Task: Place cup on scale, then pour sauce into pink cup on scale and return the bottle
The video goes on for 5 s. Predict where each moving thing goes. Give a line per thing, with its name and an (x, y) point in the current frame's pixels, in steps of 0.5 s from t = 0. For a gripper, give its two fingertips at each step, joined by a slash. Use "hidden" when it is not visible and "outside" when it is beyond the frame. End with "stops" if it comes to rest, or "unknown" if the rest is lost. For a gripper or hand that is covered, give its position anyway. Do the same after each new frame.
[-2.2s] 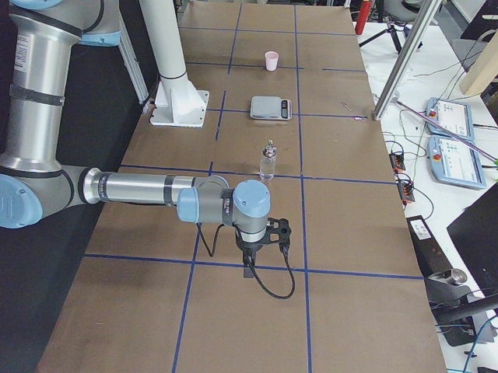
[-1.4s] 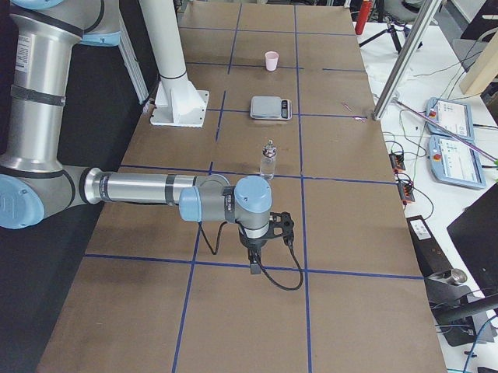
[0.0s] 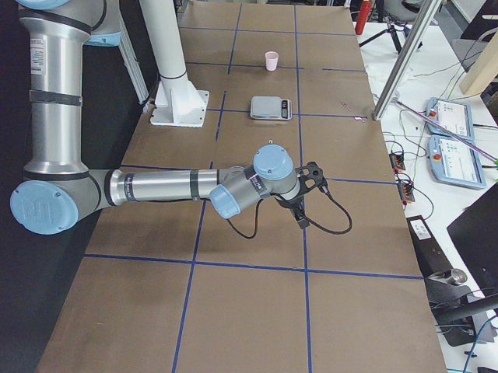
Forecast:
pink cup: (272, 61) (272, 61) (272, 61) (272, 61) (272, 61) (273, 62) (274, 69) (275, 82) (273, 88) (270, 93) (267, 98)
robot's left gripper: outside (308, 5)/(299, 10) (292, 28)/(287, 32) (279, 44)/(278, 50) (275, 52)/(274, 57) (275, 56)/(275, 56) (279, 58)/(279, 58) (277, 73)/(277, 73) (271, 88)/(271, 88) (271, 91)/(271, 92) (271, 82)/(270, 90)
robot's right gripper: (292, 199)/(304, 222) (296, 186)/(307, 209) (295, 182)/(303, 206) (294, 182)/(302, 207) (293, 183)/(301, 208) stops

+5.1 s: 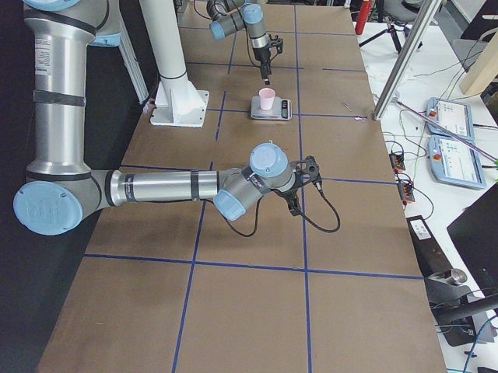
robot's left gripper: (271, 76)/(270, 85) (283, 35)/(278, 45) outside/(293, 4) outside outside outside outside stops
robot's right gripper: (290, 184)/(298, 208) (290, 172)/(296, 196) (282, 141)/(285, 162) (269, 124)/(271, 143) (258, 128)/(260, 145) (258, 141)/(261, 158) (260, 148)/(262, 165) (263, 155)/(265, 172) (266, 157)/(268, 173) (267, 159)/(270, 174) (271, 159)/(273, 170)

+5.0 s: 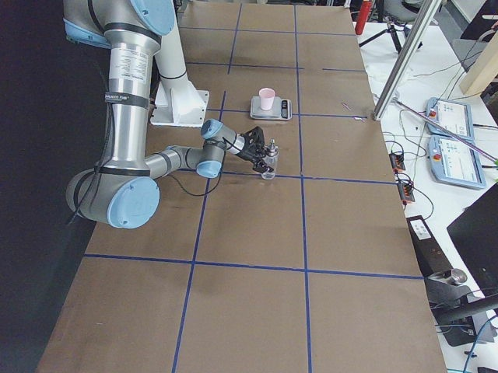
clear glass sauce bottle: (270, 162) (275, 150) (280, 139) (285, 127) (283, 118) (280, 108) (281, 105) (283, 104) stops
robot's right gripper: (271, 159)/(272, 170) (273, 146)/(277, 156) (280, 140)/(285, 149) (285, 132)/(290, 138) (277, 112)/(281, 112) (279, 112)/(283, 108) (282, 113)/(287, 103) (284, 110)/(289, 98) (286, 108)/(291, 95) stops

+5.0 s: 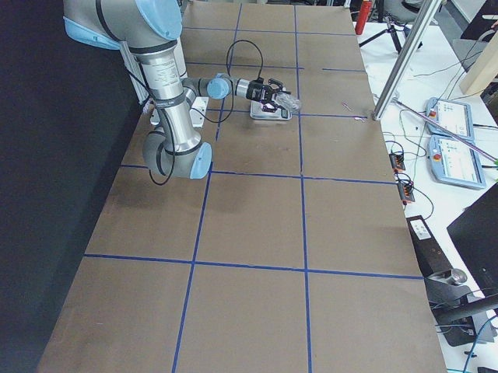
clear glass sauce bottle: (285, 100) (285, 101) (285, 101) (284, 101) (284, 101) (282, 100) (279, 97) (275, 99) (273, 112) (271, 131) (269, 144)
robot's right gripper: (287, 108)/(291, 95) (287, 108)/(291, 95) (287, 108)/(291, 95) (287, 108)/(291, 95) (288, 105)/(291, 93) (284, 105)/(289, 98) (280, 100)/(284, 100) (276, 98)/(279, 103) (274, 112)/(276, 120) (272, 133)/(272, 143) (270, 144)/(269, 155)

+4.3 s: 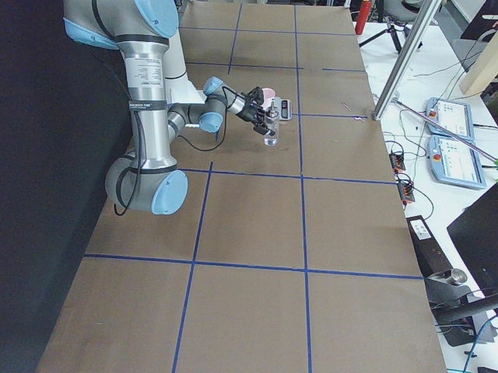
clear glass sauce bottle: (272, 125) (270, 138) (268, 151) (267, 152) stops
robot's right gripper: (273, 125)/(274, 134) (270, 139)/(270, 149) (270, 149)/(269, 160) (269, 152)/(269, 162) (268, 149)/(267, 164) (268, 149)/(267, 164) (261, 150)/(261, 165) (248, 152)/(249, 166) (246, 158)/(249, 172) (261, 176)/(267, 192) (267, 197)/(276, 218)

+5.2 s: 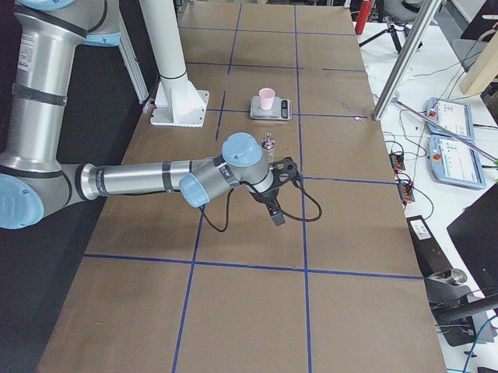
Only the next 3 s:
robot's right gripper: (272, 198)/(281, 221) (269, 211)/(275, 236) (243, 233)/(242, 260) (245, 227)/(243, 254) stops

